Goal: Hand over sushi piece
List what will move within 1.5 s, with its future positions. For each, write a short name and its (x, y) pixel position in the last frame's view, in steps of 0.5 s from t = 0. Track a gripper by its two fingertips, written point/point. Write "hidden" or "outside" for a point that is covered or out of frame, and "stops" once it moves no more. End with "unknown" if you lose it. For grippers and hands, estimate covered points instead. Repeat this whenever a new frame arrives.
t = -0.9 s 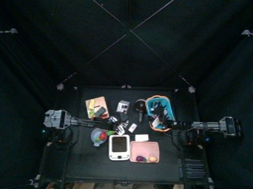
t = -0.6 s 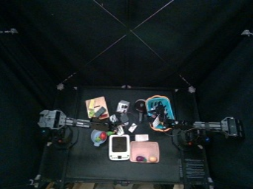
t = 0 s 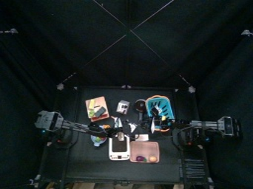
robot's right gripper: (138, 126)/(140, 121) (134, 127)/(136, 121) (129, 127)/(131, 122) (130, 126)/(131, 123)

